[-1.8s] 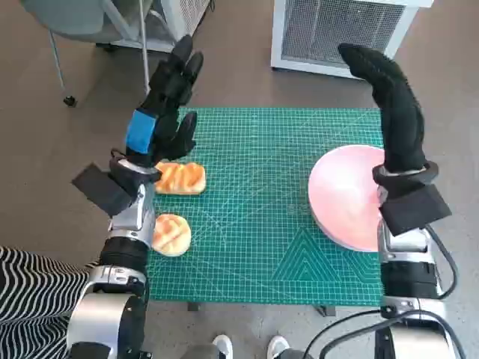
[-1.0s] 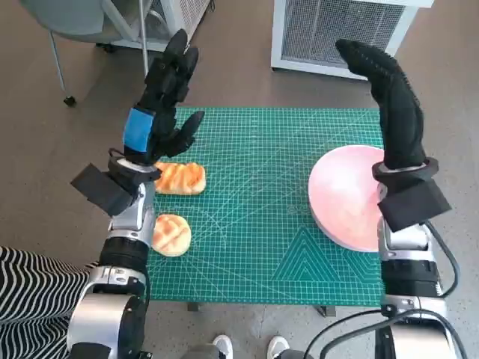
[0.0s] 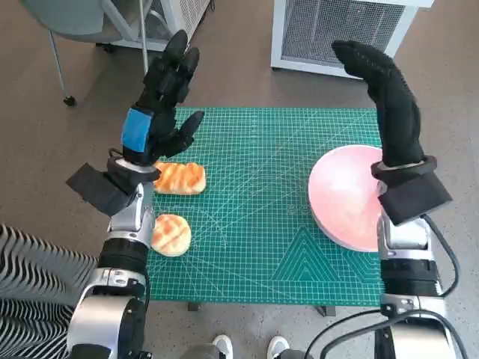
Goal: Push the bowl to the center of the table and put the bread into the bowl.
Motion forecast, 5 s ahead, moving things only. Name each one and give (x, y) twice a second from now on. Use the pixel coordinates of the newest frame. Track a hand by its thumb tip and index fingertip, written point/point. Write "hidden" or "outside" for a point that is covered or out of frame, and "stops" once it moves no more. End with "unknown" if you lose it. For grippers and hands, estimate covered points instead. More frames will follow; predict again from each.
pink bowl: (367, 197) (367, 197) (367, 197) (367, 197) (367, 197) (367, 197) (367, 197) (367, 197) (367, 197) (367, 197) (357, 191)
hand on the left: (201, 113)/(195, 49) (200, 115)/(194, 50) (197, 116)/(190, 53) (193, 116)/(187, 56) (188, 118)/(185, 58) (186, 119)/(185, 61) (187, 118)/(187, 60) (186, 117)/(186, 61) (186, 116)/(188, 63) (177, 114)/(179, 61) (170, 112)/(172, 56)
hand on the right: (381, 96)/(335, 44) (413, 102)/(371, 48) (470, 117)/(448, 72) (467, 100)/(437, 73) (449, 92)/(416, 76) (436, 92)/(403, 78) (448, 105)/(416, 90) (478, 129)/(449, 111) (478, 150)/(466, 136) (478, 165)/(464, 153) (450, 167)/(429, 158)

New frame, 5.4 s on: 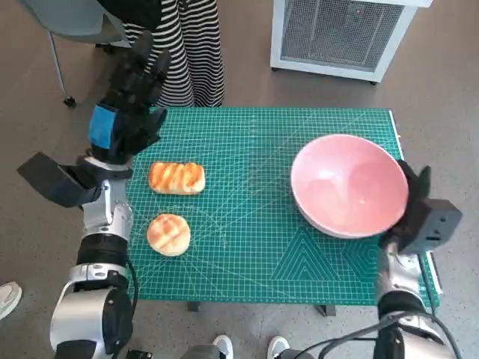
pink bowl: (350, 186) (323, 182) (300, 180) (286, 181) (281, 181) stops
hand on the left: (164, 110)/(166, 52) (155, 114)/(153, 55) (147, 118)/(143, 58) (144, 120)/(138, 60) (146, 119)/(140, 60) (156, 118)/(150, 60) (176, 119)/(171, 58) (199, 117)/(195, 48) (177, 124)/(171, 44) (161, 145)/(162, 72) (171, 167)/(180, 107)
hand on the right: (427, 168)/(400, 162) (402, 154)/(373, 149) (378, 143)/(349, 140) (362, 139)/(334, 137) (361, 129)/(334, 126) (372, 105)/(337, 90) (380, 90)/(326, 57) (379, 93)/(313, 49) (381, 100)/(318, 51) (381, 105)/(316, 52) (379, 106)/(313, 54)

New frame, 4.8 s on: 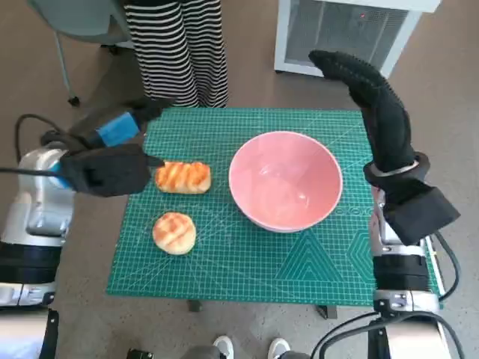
long ridged bread: (177, 178) (177, 178) (177, 178) (178, 177) (179, 176) (179, 175) (179, 174) (186, 160) (203, 124) (241, 128) (285, 156)
hand on the left: (162, 163)/(172, 102) (183, 174)/(192, 116) (193, 185)/(205, 135) (189, 190)/(199, 142) (186, 194)/(194, 148) (181, 197)/(190, 152) (181, 194)/(191, 150) (189, 181)/(199, 135) (204, 146)/(218, 97) (237, 149)/(260, 102) (275, 174)/(308, 132)
hand on the right: (378, 106)/(312, 55) (379, 106)/(314, 54) (382, 105)/(318, 53) (386, 104)/(322, 51) (389, 103)/(326, 49) (394, 102)/(332, 48) (399, 102)/(337, 48) stops

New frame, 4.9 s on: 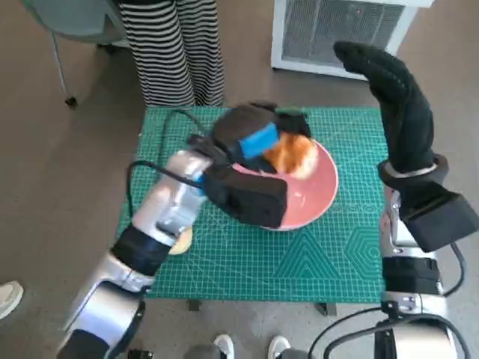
long ridged bread: (283, 153) (289, 170) (284, 188) (280, 191) stops
round bread bun: (170, 234) (170, 234) (170, 234) (170, 234) (170, 234) (170, 234) (170, 234) (170, 234) (174, 228) (178, 218) (177, 208)
hand on the left: (274, 171)/(307, 129) (279, 186)/(312, 147) (277, 199)/(311, 162) (262, 195)/(301, 146) (192, 208)/(232, 138) (148, 239)/(190, 170) (136, 255)/(181, 193) (150, 255)/(191, 200) (166, 249)/(202, 200) (176, 239)/(208, 198) (173, 227)/(203, 195)
hand on the right: (399, 102)/(337, 46) (402, 104)/(341, 49) (404, 106)/(344, 48) (406, 106)/(347, 48) (407, 105)/(348, 46) (405, 106)/(346, 47) (403, 104)/(343, 46) stops

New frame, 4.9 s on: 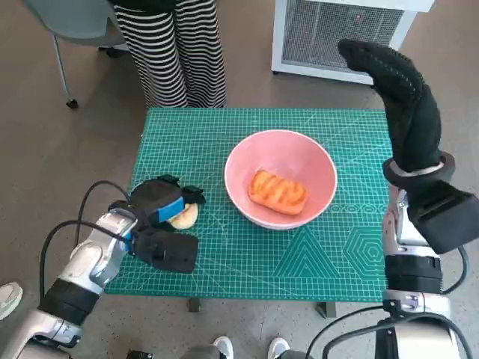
round bread bun: (177, 211) (178, 195) (204, 170) (264, 145) (297, 150) (298, 160) (291, 164) stops
hand on the left: (174, 230)/(204, 199) (170, 216)/(203, 180) (191, 191)/(231, 151) (250, 167)/(293, 128) (287, 171)/(326, 137) (289, 181)/(327, 146) (290, 180)/(321, 133) (286, 144)/(308, 91) (244, 126)/(252, 42) (209, 114)/(204, 2) (204, 122)/(195, 1)
hand on the right: (404, 102)/(341, 45) (404, 101)/(341, 44) (404, 102)/(341, 44) (404, 103)/(341, 46) (406, 106)/(346, 48) (411, 110)/(351, 51) (417, 113)/(359, 53) (419, 113)/(361, 52) (417, 106)/(358, 42) (415, 100)/(353, 33) (409, 94)/(344, 27)

